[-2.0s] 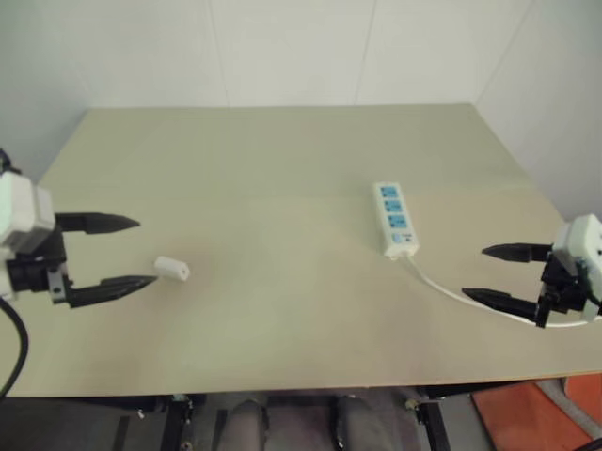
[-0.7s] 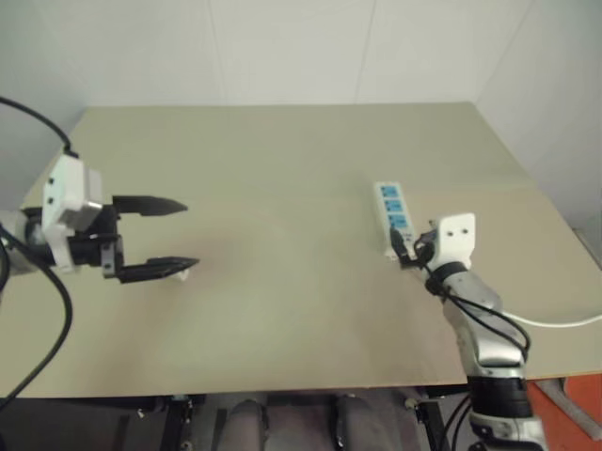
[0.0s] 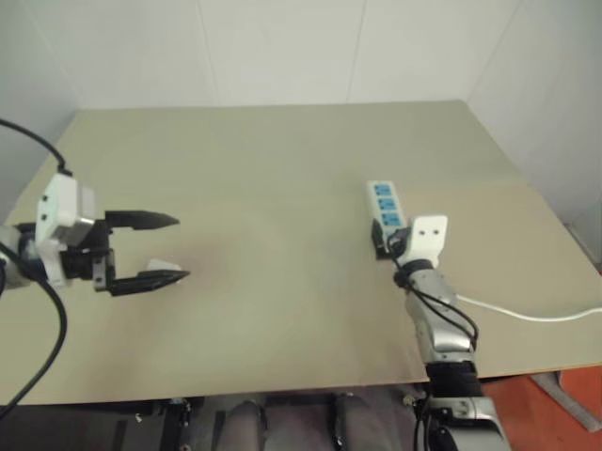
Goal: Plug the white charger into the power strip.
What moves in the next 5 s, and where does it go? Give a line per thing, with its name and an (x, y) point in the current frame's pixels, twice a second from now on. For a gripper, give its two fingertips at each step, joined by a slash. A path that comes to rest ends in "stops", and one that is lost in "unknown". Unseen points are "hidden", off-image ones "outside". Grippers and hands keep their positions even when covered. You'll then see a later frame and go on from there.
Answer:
white power strip with blue sockets: (389, 219) (387, 219) (387, 219) (374, 221) (329, 238) (293, 291) (285, 302) (298, 294) stops
left gripper: (180, 222)/(190, 272) (179, 223)/(189, 273) (177, 224)/(187, 274) (177, 222)/(187, 273) (177, 219)/(184, 271) (162, 230)/(164, 282) (157, 242)/(150, 290) (157, 252)/(145, 296) (170, 249)/(154, 289) (177, 254)/(159, 292) (176, 257)/(161, 292)
right gripper: (410, 218)/(374, 219) (406, 228)/(371, 230) (407, 232)/(373, 234) (398, 232)/(367, 237) (364, 239)/(340, 261) (326, 273)/(321, 310) (318, 281)/(315, 319) (330, 275)/(327, 313) stops

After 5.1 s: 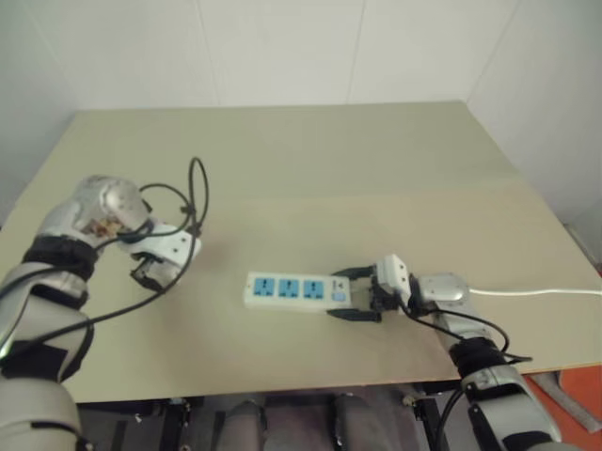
white power strip with blue sockets: (296, 291) (296, 291) (294, 292) (293, 292) (291, 294) (290, 295) (290, 295) (289, 296) (285, 298) (282, 300) (279, 301)
white charger: (165, 272) (165, 271) (232, 256) (308, 247) (307, 268) (308, 286) (313, 285) (312, 286) (305, 291) (301, 294) (296, 296)
left gripper: (176, 257)/(162, 291) (165, 260)/(171, 281) (237, 244)/(243, 264) (316, 233)/(323, 253) (315, 255)/(321, 275) (315, 273)/(320, 293) (321, 272)/(326, 291) (319, 273)/(325, 291) (313, 279)/(318, 298) (309, 281)/(313, 301) (304, 284)/(309, 303)
right gripper: (330, 274)/(326, 311) (329, 274)/(325, 311) (328, 275)/(323, 311) (325, 275)/(321, 312) (324, 276)/(319, 313) (324, 277)/(318, 314) (324, 277)/(318, 314) (323, 278)/(317, 314) (320, 280)/(314, 317) (317, 282)/(311, 318) (314, 283)/(309, 319)

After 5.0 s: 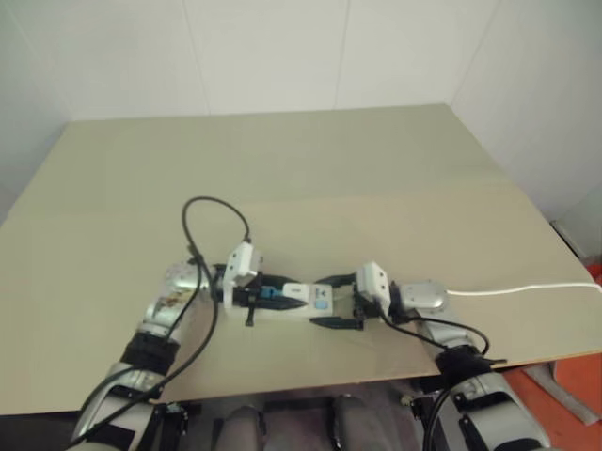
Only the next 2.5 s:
left gripper: (304, 284)/(309, 303) (304, 284)/(309, 304) (304, 285)/(309, 305) (296, 283)/(297, 312) (285, 281)/(282, 321) (242, 257)/(241, 301)
right gripper: (314, 283)/(309, 319) (314, 283)/(309, 320) (314, 283)/(309, 320) (316, 282)/(312, 321) (318, 281)/(315, 322) (361, 264)/(356, 304)

